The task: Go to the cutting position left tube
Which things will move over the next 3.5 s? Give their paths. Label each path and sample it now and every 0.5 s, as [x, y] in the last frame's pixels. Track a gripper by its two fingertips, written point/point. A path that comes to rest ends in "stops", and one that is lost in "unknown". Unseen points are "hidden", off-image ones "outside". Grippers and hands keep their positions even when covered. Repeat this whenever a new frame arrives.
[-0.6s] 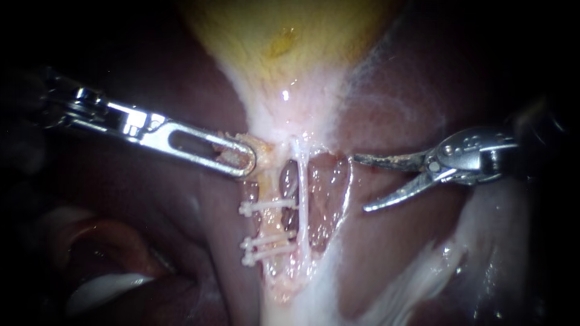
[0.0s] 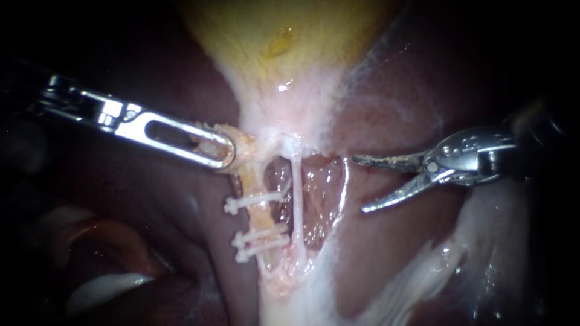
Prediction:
yellowish duct with white clips: [260, 214] [257, 212] [254, 210] [254, 210] [254, 210] [254, 210] [252, 211] [248, 210]
right gripper: [352, 158]/[362, 210] [323, 174]/[330, 224] [293, 189]/[298, 238] [270, 198]/[269, 241] [260, 203]/[250, 243] [252, 207]/[234, 245] [228, 206]/[217, 247] [199, 202]/[203, 242]

